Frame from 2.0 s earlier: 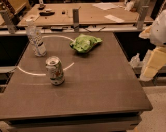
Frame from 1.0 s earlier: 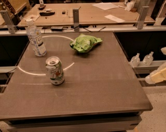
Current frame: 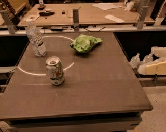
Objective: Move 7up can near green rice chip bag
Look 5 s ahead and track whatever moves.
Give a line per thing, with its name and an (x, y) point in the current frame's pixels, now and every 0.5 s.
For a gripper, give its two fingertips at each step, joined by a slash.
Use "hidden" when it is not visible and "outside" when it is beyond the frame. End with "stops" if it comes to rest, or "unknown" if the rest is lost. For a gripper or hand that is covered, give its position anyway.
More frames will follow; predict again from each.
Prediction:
robot gripper: (139, 70)/(152, 50) (130, 73)/(142, 51) (121, 76)/(132, 51) (102, 81)/(110, 50) (87, 87)/(95, 53) (79, 92)/(87, 56) (78, 92)/(86, 56) (74, 93)/(83, 57) (61, 93)/(75, 60) (55, 90)/(71, 59) (49, 84)/(65, 60)

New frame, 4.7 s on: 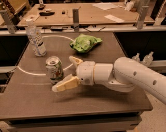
7up can: (55, 71) (54, 71) (51, 71) (55, 70) (64, 69) (73, 69) (83, 66) (89, 59) (94, 54) (97, 52) (99, 51)
robot gripper: (53, 89)/(70, 58) (48, 82)/(62, 61) (43, 77)/(53, 64) (48, 75)/(58, 63) (57, 74)/(67, 63) (66, 73)/(77, 62) (75, 69)/(87, 60) (81, 62)/(93, 54) (86, 56)/(98, 49) (89, 53)/(101, 47) (92, 52)/(103, 47)

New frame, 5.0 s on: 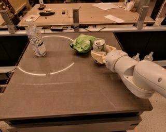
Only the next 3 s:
7up can: (99, 51) (100, 49) (99, 47) (97, 45) stops
robot gripper: (92, 52)/(103, 47) (93, 50)/(104, 45) (92, 48)/(103, 43) (90, 46)/(101, 42) stops

